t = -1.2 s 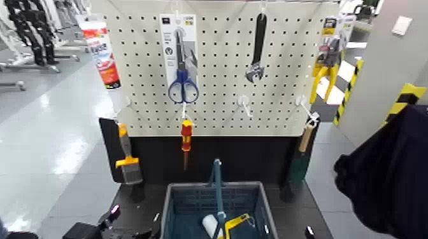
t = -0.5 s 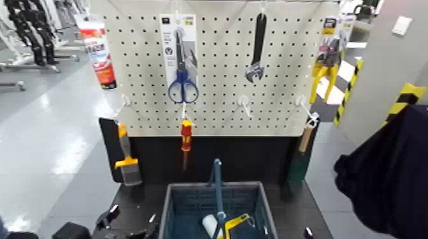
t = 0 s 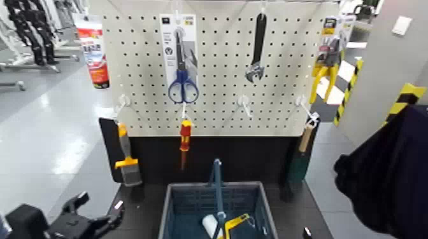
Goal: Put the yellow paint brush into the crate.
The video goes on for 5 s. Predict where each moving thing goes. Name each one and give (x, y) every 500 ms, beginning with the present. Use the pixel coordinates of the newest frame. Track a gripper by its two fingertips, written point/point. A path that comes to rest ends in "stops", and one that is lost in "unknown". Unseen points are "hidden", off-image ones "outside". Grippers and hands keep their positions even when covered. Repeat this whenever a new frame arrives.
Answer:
yellow paint brush: (128, 159) (128, 159) (128, 159) (128, 159) (128, 159) (128, 159) (128, 158) (128, 160) (130, 159) (132, 155) (135, 150)
robot's left gripper: (88, 197)/(123, 206) (70, 179)/(103, 191) (72, 165)/(100, 178) (85, 155)/(109, 169) (103, 148)/(123, 162) (114, 143)/(133, 157) (126, 141)/(137, 150) (134, 143)/(135, 144) (134, 141)/(135, 142) (137, 138)/(139, 139) (136, 131)/(138, 132)

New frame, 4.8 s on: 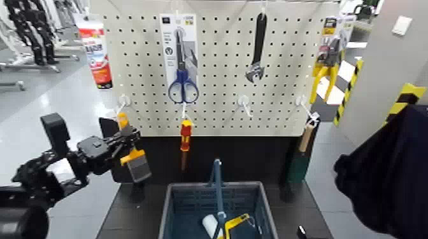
yellow paint brush: (132, 152) (139, 148) (150, 153) (165, 172) (182, 189) (197, 204) (191, 212) (180, 224) (178, 227) stops
robot's left gripper: (137, 133)/(138, 134) (142, 129)/(143, 130) (150, 128)/(152, 129) (165, 152)/(167, 153) (186, 168)/(187, 169) (203, 188)/(205, 189) (197, 186)/(208, 191) (175, 175)/(198, 183) (152, 167)/(181, 176) (133, 178)/(168, 188) (118, 203)/(157, 210)

